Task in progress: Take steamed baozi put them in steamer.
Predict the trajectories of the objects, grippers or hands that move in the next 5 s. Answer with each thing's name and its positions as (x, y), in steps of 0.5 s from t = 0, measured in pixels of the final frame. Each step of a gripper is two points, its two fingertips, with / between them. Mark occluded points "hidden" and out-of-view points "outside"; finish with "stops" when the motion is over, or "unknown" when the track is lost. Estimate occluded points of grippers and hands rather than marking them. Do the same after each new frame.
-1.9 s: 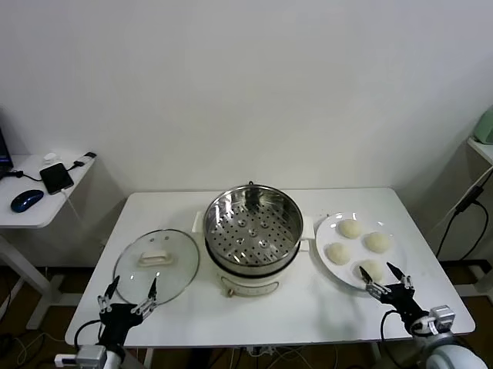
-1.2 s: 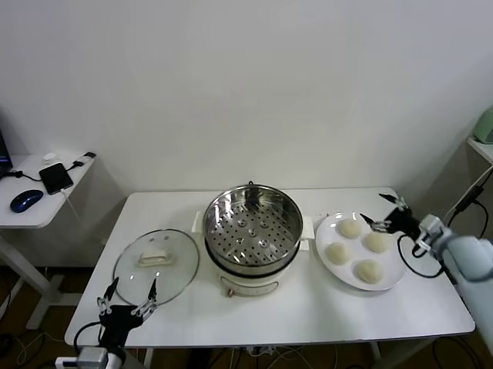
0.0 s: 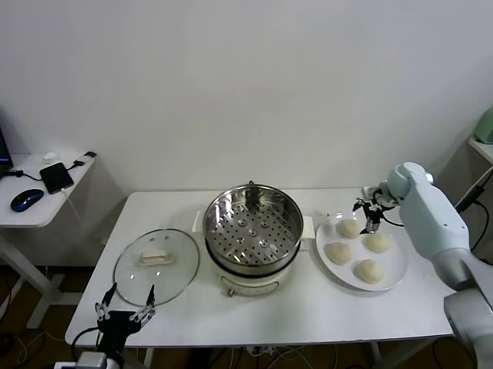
white baozi: (350, 228) (350, 228) (350, 228) (354, 218) (321, 182) (280, 177) (253, 188) (248, 202) stops
robot's right gripper: (353, 214)/(358, 237) (349, 219)/(354, 241) (351, 222)/(354, 240) (355, 211)/(357, 226) (309, 168)/(314, 182) (257, 170)/(270, 182) (245, 190)/(262, 197) (239, 202)/(255, 209) (239, 203)/(260, 212) (243, 188)/(269, 200) (287, 179)/(312, 197)

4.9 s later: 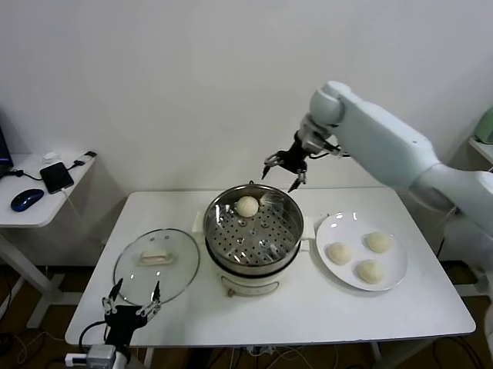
white baozi: (338, 253) (338, 253) (338, 253) (338, 253) (338, 253) (338, 253) (338, 251) (344, 233) (300, 226) (256, 218) (235, 219)
robot's left gripper: (121, 280)/(157, 282) (124, 280)/(159, 283) (125, 281)/(160, 284) (123, 282)/(158, 285) (124, 282)/(159, 284) (124, 282)/(158, 284) (124, 282)/(159, 284) (124, 277)/(159, 280) (122, 273)/(157, 275) (122, 269)/(157, 271) (123, 266)/(159, 267)
robot's right gripper: (275, 180)/(301, 196) (327, 193)/(342, 219) (341, 222)/(349, 248) (340, 236)/(347, 260) (339, 240)/(345, 264) (336, 245)/(343, 268) (339, 247)/(343, 261) (341, 224)/(344, 236) (299, 192)/(303, 204) (247, 208)/(249, 220) (226, 224)/(227, 237)

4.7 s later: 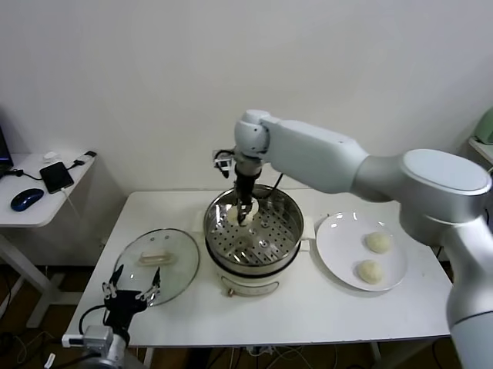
white baozi: (238, 215) (233, 221) (227, 227) stops
white baozi: (371, 271) (371, 271) (371, 271) (371, 271) (371, 271) (371, 271) (371, 271) (371, 271) (370, 269) (362, 252) (326, 211)
robot's left gripper: (122, 267)/(157, 269) (125, 266)/(160, 267) (128, 267)/(162, 269) (127, 270)/(162, 271) (131, 276)/(166, 277) (128, 278)/(163, 278) (126, 281)/(161, 281) (127, 282)/(162, 282) (128, 282)/(163, 282) (130, 279)/(165, 279) (125, 275)/(160, 275)
robot's right gripper: (235, 216)/(237, 228) (225, 223)/(226, 239) (236, 211)/(238, 235) (303, 201)/(311, 227) (356, 237)/(369, 265) (367, 253)/(380, 280) (364, 257)/(376, 283) (365, 260)/(376, 286) (367, 262)/(375, 282) (364, 247)/(370, 263) (314, 192)/(321, 207)

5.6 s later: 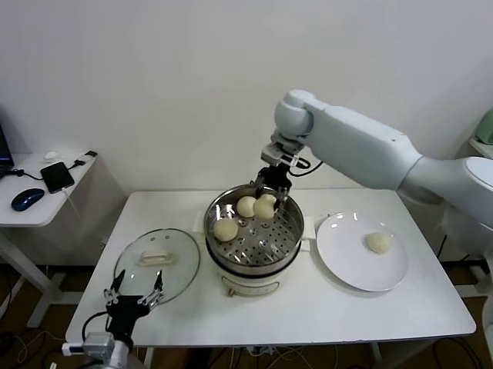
white baozi: (264, 208) (258, 231) (254, 250) stops
white baozi: (377, 242) (377, 242) (377, 242) (377, 242) (377, 242) (377, 242) (377, 242) (377, 242) (377, 242) (377, 242) (368, 235)
robot's left gripper: (123, 272)/(159, 272) (123, 270)/(159, 270) (123, 268)/(159, 268) (122, 270)/(159, 271) (123, 271)/(159, 272) (124, 276)/(161, 277) (125, 282)/(161, 283) stops
robot's right gripper: (257, 208)/(274, 218) (246, 238)/(265, 241) (246, 252)/(266, 253) (246, 243)/(277, 247) (288, 199)/(312, 220) (349, 198)/(362, 222) (372, 218)/(382, 242) (377, 231)/(384, 254) (376, 233)/(382, 256) (377, 235)/(382, 256) (377, 230)/(380, 243)

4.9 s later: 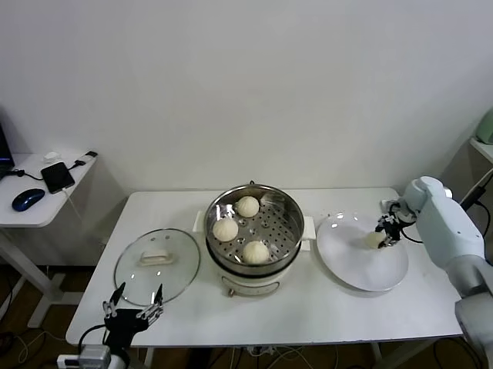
white baozi: (376, 239) (336, 220) (295, 201) (271, 216) (272, 217) (273, 218) (276, 221) stops
robot's left gripper: (123, 285)/(159, 285) (125, 278)/(161, 280) (124, 267)/(160, 269) (122, 264)/(158, 265) (122, 263)/(157, 264) (122, 264)/(157, 265) (123, 265)/(158, 266) (119, 260)/(156, 259) (125, 253)/(160, 251) (117, 241)/(153, 243) (119, 233)/(143, 249)
robot's right gripper: (377, 235)/(380, 248) (361, 200)/(362, 214) (297, 194)/(297, 209) (273, 217)/(274, 231) (276, 212)/(277, 225) (276, 214)/(277, 228) (279, 212)/(279, 233) (275, 189)/(273, 214) (282, 143)/(266, 165) (343, 178)/(318, 182) (373, 224)/(347, 223)

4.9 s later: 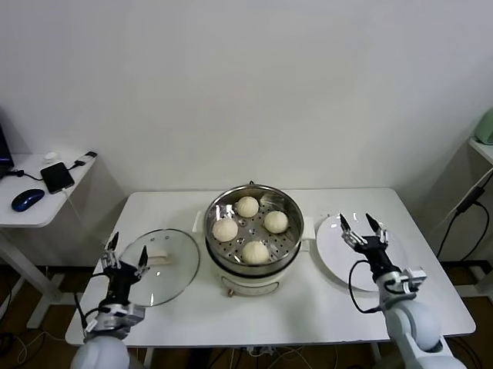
glass lid with cream handle: (156, 267) (156, 267) (156, 267) (156, 267) (156, 267) (156, 266) (154, 265) (148, 262) (142, 260) (144, 236) (189, 222)
robot's left gripper: (116, 234)/(143, 247) (135, 244)/(146, 262) (141, 245)/(148, 264) (142, 240)/(149, 259) (140, 235)/(147, 254) (143, 231)/(150, 250) (145, 238)/(150, 248) (146, 243)/(147, 245) (128, 236)/(130, 238) (117, 210)/(119, 212) (179, 191)/(180, 194)
robot's right gripper: (370, 218)/(344, 217) (377, 236)/(350, 233) (379, 242)/(353, 238) (377, 245)/(351, 240) (374, 248)/(348, 244) (372, 250)/(347, 245) (371, 250)/(346, 246) (370, 251)/(345, 246) (378, 248)/(353, 243) (383, 244)/(357, 239) (380, 246)/(354, 242)

